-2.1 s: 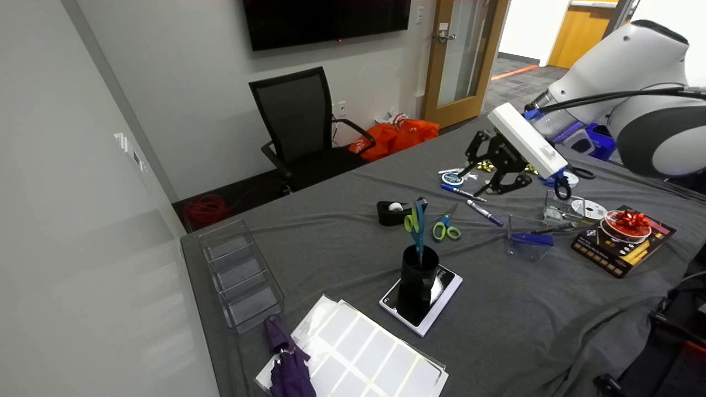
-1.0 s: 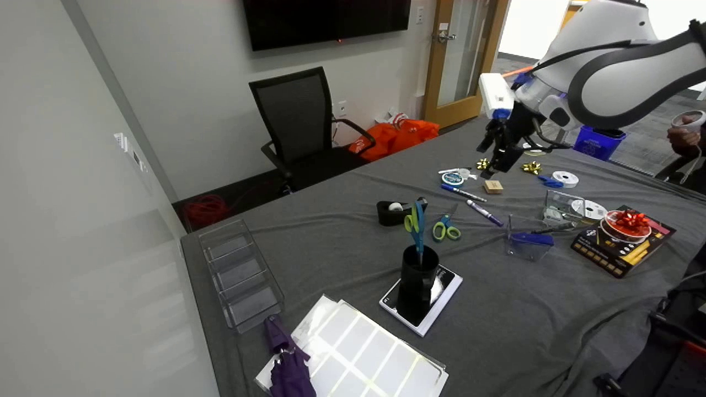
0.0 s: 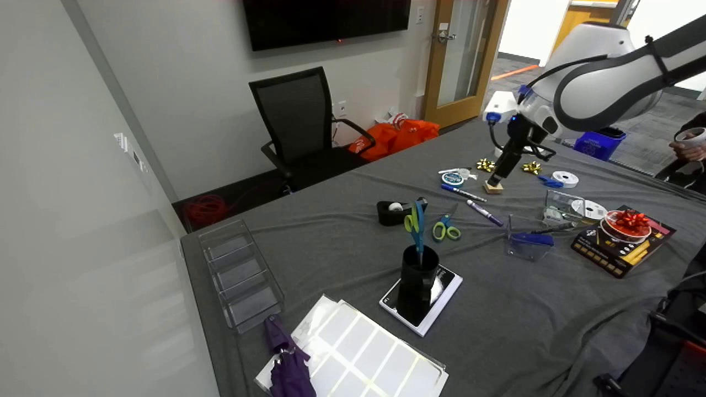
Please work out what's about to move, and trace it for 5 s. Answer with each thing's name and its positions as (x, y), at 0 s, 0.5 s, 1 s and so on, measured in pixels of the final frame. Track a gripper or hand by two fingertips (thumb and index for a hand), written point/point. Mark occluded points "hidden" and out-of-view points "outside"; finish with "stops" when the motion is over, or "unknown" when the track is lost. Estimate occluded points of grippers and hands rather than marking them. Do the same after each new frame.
human hand: (682, 138)/(673, 149) outside outside (698, 125)/(687, 137) outside outside outside outside outside outside outside
gripper: (492, 182)/(498, 165) (510, 178)/(518, 162) (507, 180)/(517, 164) (515, 176)/(531, 165) (484, 196)/(500, 185) (483, 197)/(499, 186) (487, 198)/(503, 188) (481, 202)/(497, 193) (478, 207)/(493, 197) (481, 210)/(496, 200) (481, 213)/(497, 202)

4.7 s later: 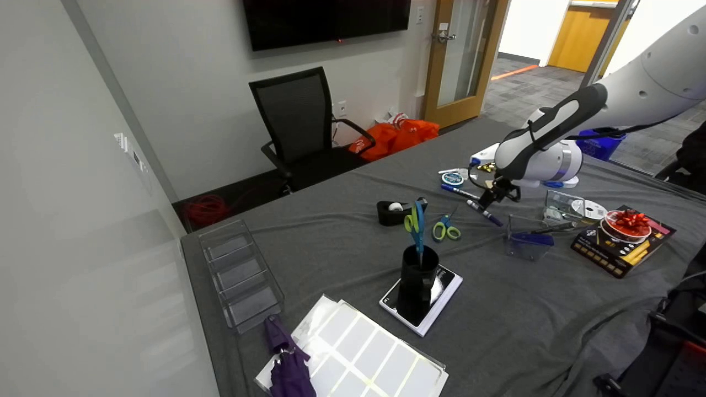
purple-capped marker: (485, 213) (485, 213) (485, 212) (485, 212) (485, 212) (485, 212) (484, 208) (482, 200) (498, 196) (522, 194) (537, 199)
gripper: (482, 211)/(497, 201) (480, 214)/(496, 203) (481, 218)/(492, 210) (484, 214)/(487, 212) (482, 215)/(493, 207) (479, 215)/(492, 206) (481, 214)/(487, 210) (481, 206)/(484, 204) (486, 184)/(489, 183) (516, 188)/(519, 186) (540, 203)/(543, 201)

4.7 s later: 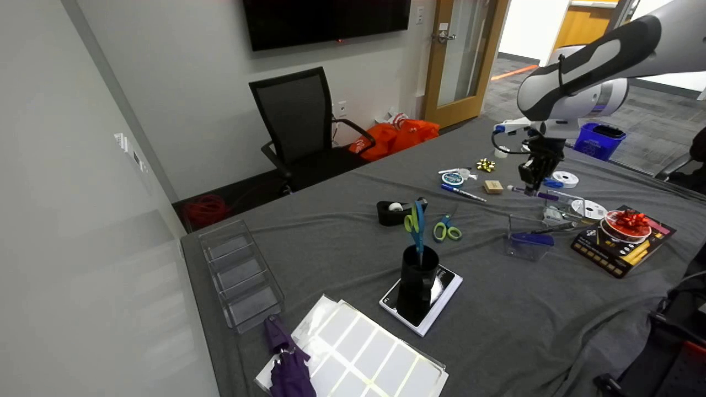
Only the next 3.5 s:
purple-capped marker: (533, 193) (540, 205) (547, 217) (550, 226) (545, 228) (539, 230) stops
gripper: (531, 193)/(535, 192) (541, 211)/(545, 209) (542, 224)/(547, 221) (551, 225)/(556, 221) (535, 223)/(553, 212) (510, 199)/(533, 187) (496, 181)/(516, 173) (500, 175)/(515, 166)

